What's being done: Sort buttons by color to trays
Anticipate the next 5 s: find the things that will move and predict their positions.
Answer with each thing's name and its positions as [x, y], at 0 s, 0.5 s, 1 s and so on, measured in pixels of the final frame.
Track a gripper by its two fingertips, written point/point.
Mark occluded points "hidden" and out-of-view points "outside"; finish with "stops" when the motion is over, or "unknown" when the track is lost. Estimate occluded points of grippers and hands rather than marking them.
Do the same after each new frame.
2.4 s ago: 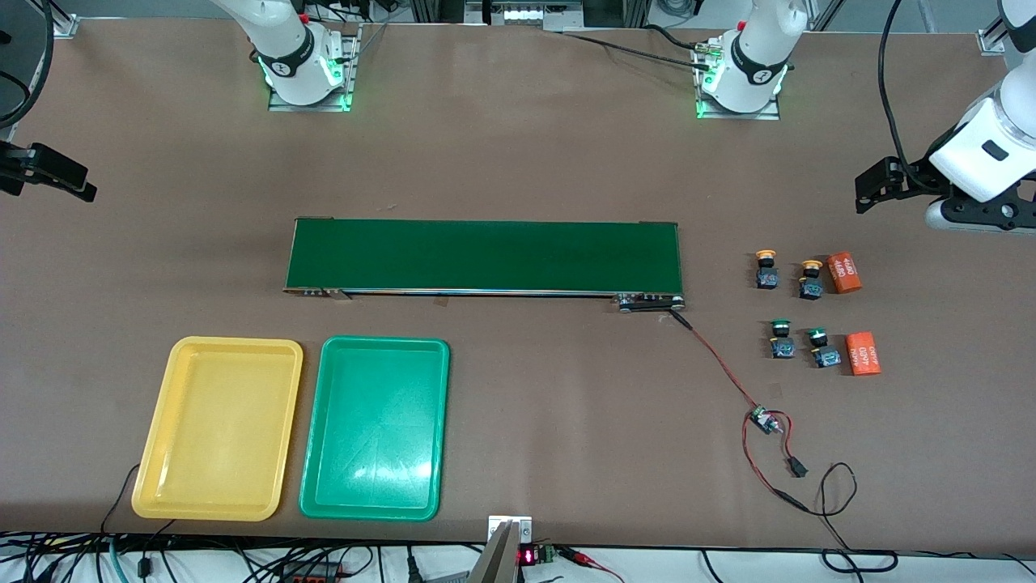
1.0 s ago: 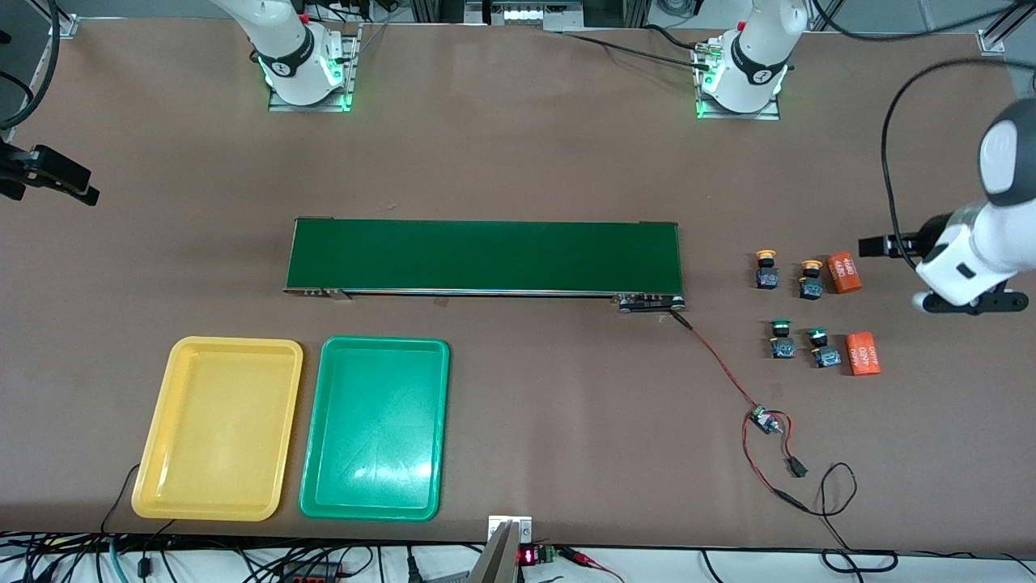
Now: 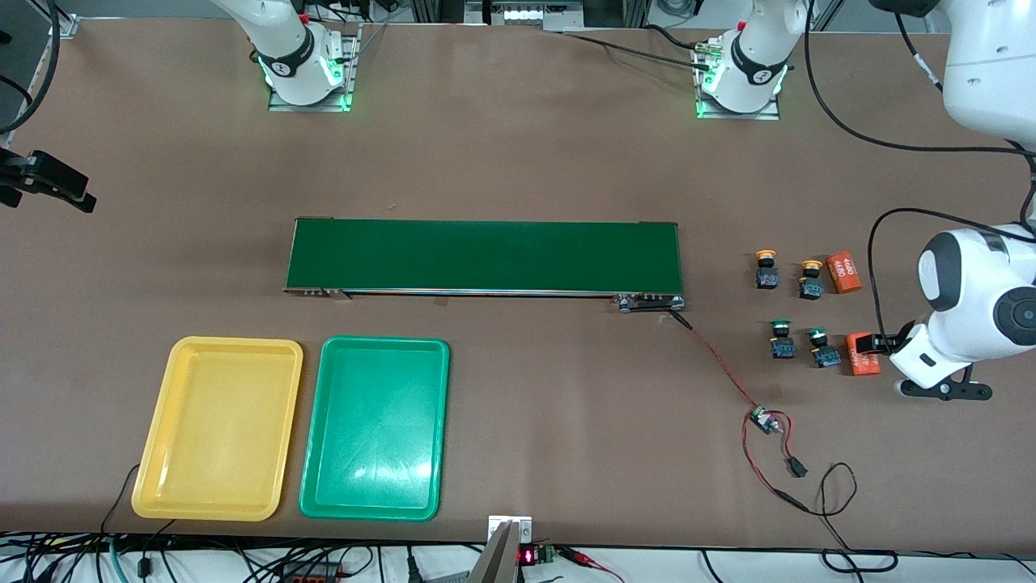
orange cylinder: [863, 353] [863, 353] [831, 342] [759, 319] [688, 295] [649, 271] [640, 249] [628, 243] [619, 245] [611, 252] [603, 256]
robot's left gripper: [863, 351]/[914, 353] [842, 354]/[882, 355] [856, 362]/[881, 366] [807, 332]/[829, 349] [699, 286]/[706, 310] [639, 249]/[641, 272] [646, 238]/[647, 272] [681, 241]/[689, 288] [765, 273]/[803, 308] [776, 307]/[820, 324] [773, 327]/[816, 340]

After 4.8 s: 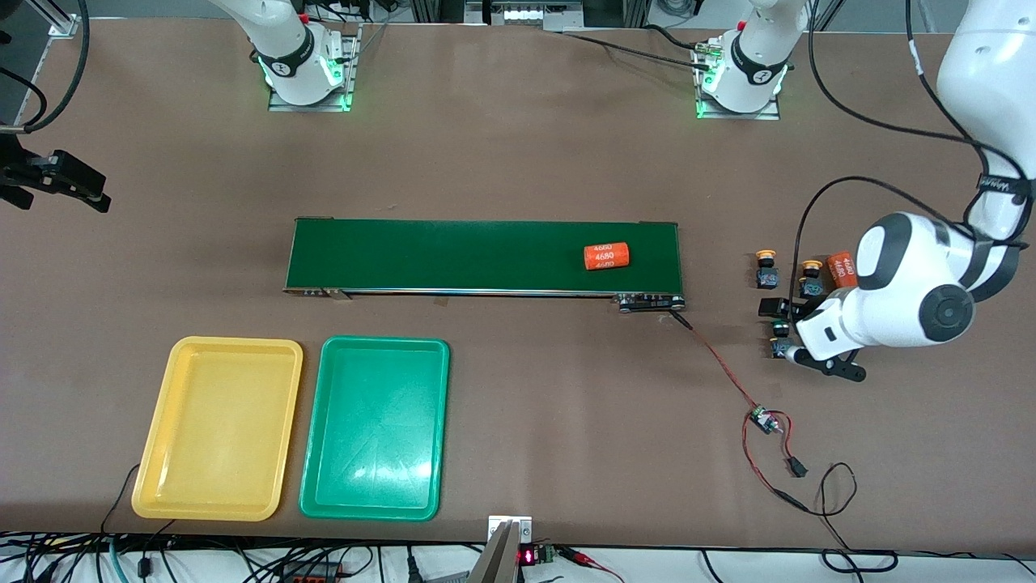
orange cylinder: [607, 256] [597, 256] [587, 255] [578, 255] [568, 254] [558, 254] [548, 254] [538, 254] [528, 254] [518, 254] [508, 254]
green push button: [782, 338] [782, 338] [782, 338] [782, 338] [770, 332] [734, 311] [665, 260] [620, 254] [609, 254] [598, 253] [589, 253]
robot's left gripper: [762, 312]/[804, 325] [773, 333]/[815, 346] [758, 340]/[798, 353] [760, 340]/[800, 353] [765, 341]/[783, 346] [722, 321]/[742, 323] [655, 268]/[675, 268] [610, 260]/[632, 259] [635, 277]/[681, 271] [731, 308]/[774, 291] [794, 346]/[835, 342]

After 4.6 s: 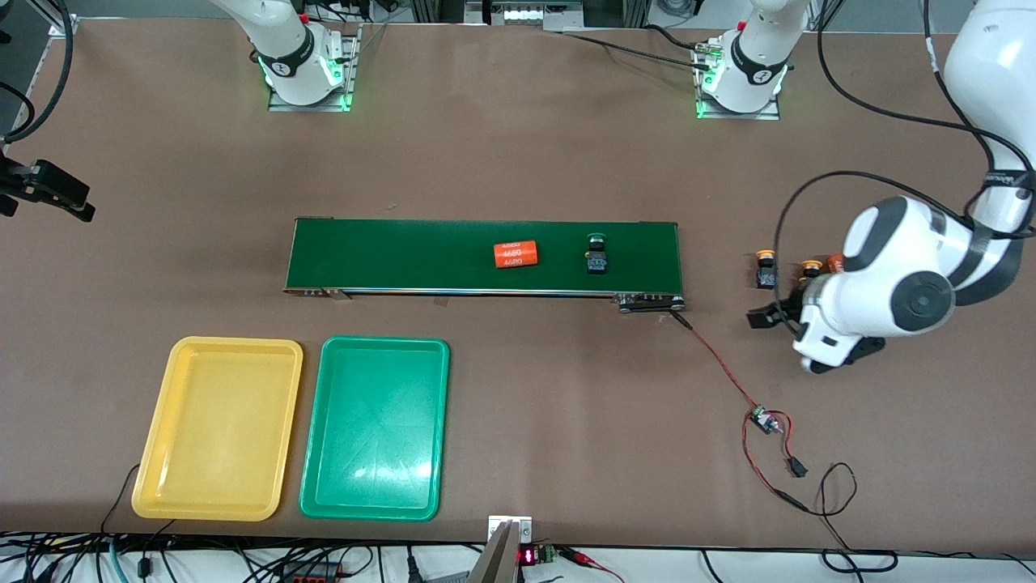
orange cylinder: [515, 254] [506, 254] [496, 254] [485, 254] [474, 254] [464, 254] [454, 253] [443, 253] [433, 253] [423, 253] [413, 253]
green push button: [596, 253] [586, 253] [577, 253] [566, 253] [556, 253] [547, 253] [536, 253] [526, 253] [515, 253] hidden hidden
green push button: hidden [822, 348] [822, 348] [806, 339] [752, 302] [707, 270] hidden [622, 256] [614, 256] [603, 256] [594, 256]
robot's left gripper: [754, 315]/[797, 299] [799, 349]/[841, 346] [801, 355]/[838, 351] [797, 347]/[814, 346] [758, 305]/[777, 305] [664, 265]/[683, 270] [621, 259]/[640, 263] [630, 273]/[676, 275] [744, 308]/[788, 298] [824, 302]/[868, 295] [854, 277]/[893, 272]
robot's right gripper: [17, 210]/[88, 216] [27, 211]/[98, 216] [26, 211]/[97, 215] [29, 207]/[99, 212] [20, 211]/[89, 218] [31, 220]/[98, 227] [56, 227]/[121, 233] [65, 227]/[128, 233] [207, 249]/[266, 246] [337, 253]/[391, 250] [409, 257]/[459, 260]

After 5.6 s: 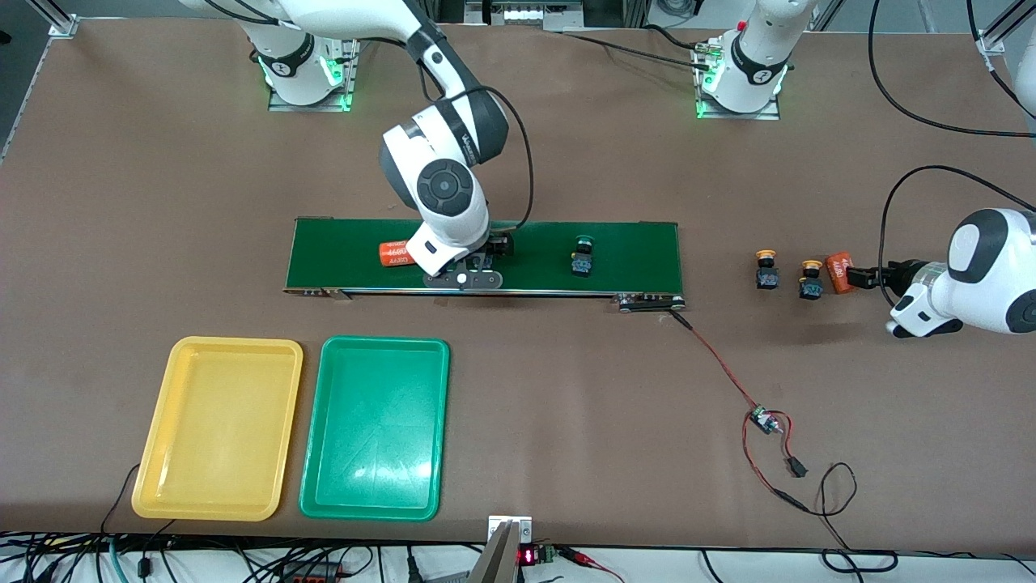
orange cylinder: [401, 253] [392, 253] [382, 253] hidden hidden [352, 253] [342, 253] [331, 253] [320, 252] [310, 251] [301, 251]
orange cylinder: [842, 272] [842, 272] [845, 270] [845, 270] [845, 270] [845, 268] [846, 265] [829, 262] [789, 257] hidden hidden
green push button: [583, 256] [571, 256] [561, 256] [551, 256] [541, 256] [530, 256] [520, 256] [510, 255] [500, 254] hidden hidden
robot's left gripper: [848, 271]/[887, 266] [842, 273]/[878, 268] [842, 274]/[861, 271] [847, 275]/[862, 273] [845, 277]/[863, 275] [828, 279]/[851, 276] [830, 275]/[850, 273] [837, 269]/[860, 269] [765, 264]/[789, 271] [685, 250]/[703, 268] [648, 251]/[659, 272]
robot's right gripper: [450, 254]/[496, 256] [453, 259]/[493, 260] [461, 264]/[480, 265] [413, 310]/[434, 313] [332, 381]/[353, 384] [338, 405]/[358, 406] [332, 413]/[364, 413] [327, 382]/[377, 384] [414, 301]/[464, 306] [451, 258]/[497, 263] [456, 251]/[499, 256]

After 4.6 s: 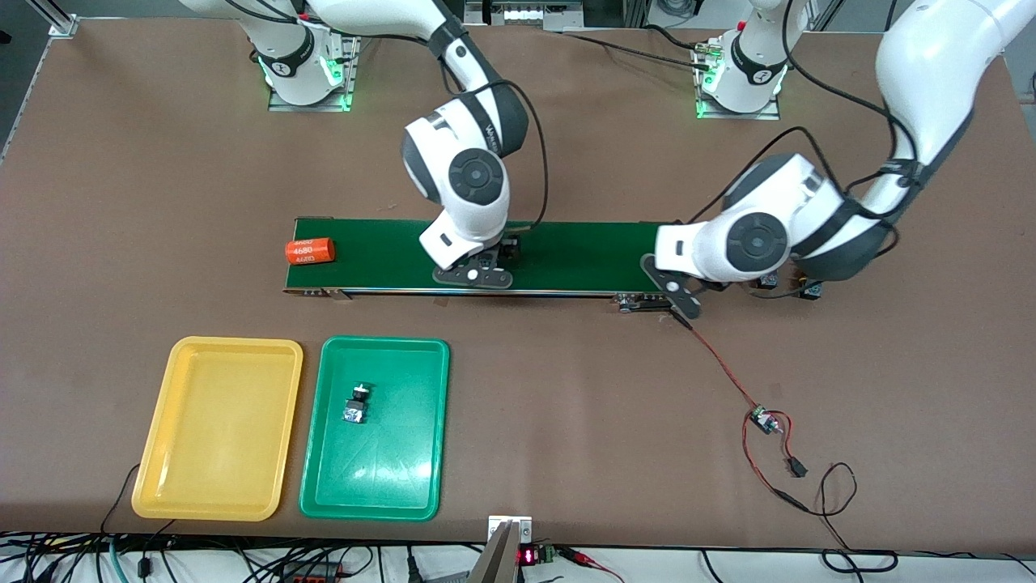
orange cylinder: [309, 251] [299, 251] [289, 251] [259, 282] [247, 290] stops
orange cylinder: hidden hidden [643, 254] [640, 254] [621, 245] [607, 243] [602, 249] [594, 252] [583, 251] [572, 251] [561, 250]
green push button: hidden hidden hidden hidden [376, 371] [388, 390] [390, 404] stops
robot's left gripper: [676, 249]/[692, 268] [646, 251]/[657, 272] [644, 248]/[652, 269] [640, 237]/[652, 276] [669, 256]/[698, 292] [699, 273]/[746, 280] [738, 280]/[785, 280] [751, 286]/[794, 289] [751, 280]/[771, 282] [748, 277]/[767, 279] [690, 258]/[710, 260]
robot's right gripper: [455, 253]/[500, 258] [455, 252]/[497, 257] [464, 259]/[482, 261] [434, 295]/[454, 299] [364, 368]/[385, 370] [382, 399]/[401, 398] [372, 410]/[400, 408] [351, 402]/[401, 401] [267, 370]/[326, 375] [174, 335]/[235, 349] [106, 337]/[171, 349]

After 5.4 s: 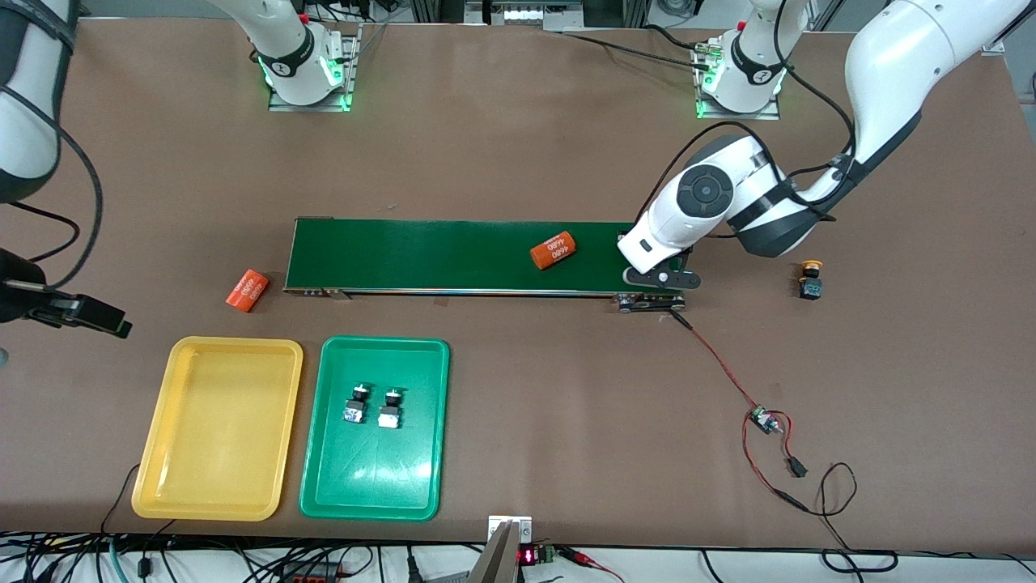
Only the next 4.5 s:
orange cylinder: [552, 249] [542, 249] [531, 249] [521, 249] [510, 249] [500, 249] [489, 249] [479, 249] [469, 249] [463, 249]
yellow push button: hidden [646, 256] [638, 256] [630, 256] [620, 256] [609, 256] [598, 256] [587, 256] [577, 256] [571, 256]
yellow push button: [811, 280] [811, 280] [811, 280] [811, 280] [813, 279] [815, 278] [817, 277] [770, 270] [712, 261] [678, 256]
robot's left gripper: [633, 252]/[652, 254] [638, 269]/[663, 270] [682, 282]/[730, 278] [776, 291]/[825, 292] [798, 296]/[843, 300] [789, 287]/[828, 291] [805, 284]/[823, 288] [793, 275]/[812, 280] [706, 265]/[725, 267] [656, 264]/[676, 266]
robot's right gripper: [65, 320]/[125, 331] [12, 270]/[75, 275] [44, 237]/[106, 240] [48, 238]/[109, 241] [42, 232]/[104, 235] [44, 234]/[105, 238] [45, 236]/[106, 240] [46, 237]/[108, 240] [46, 242]/[108, 245] [55, 244]/[117, 246]

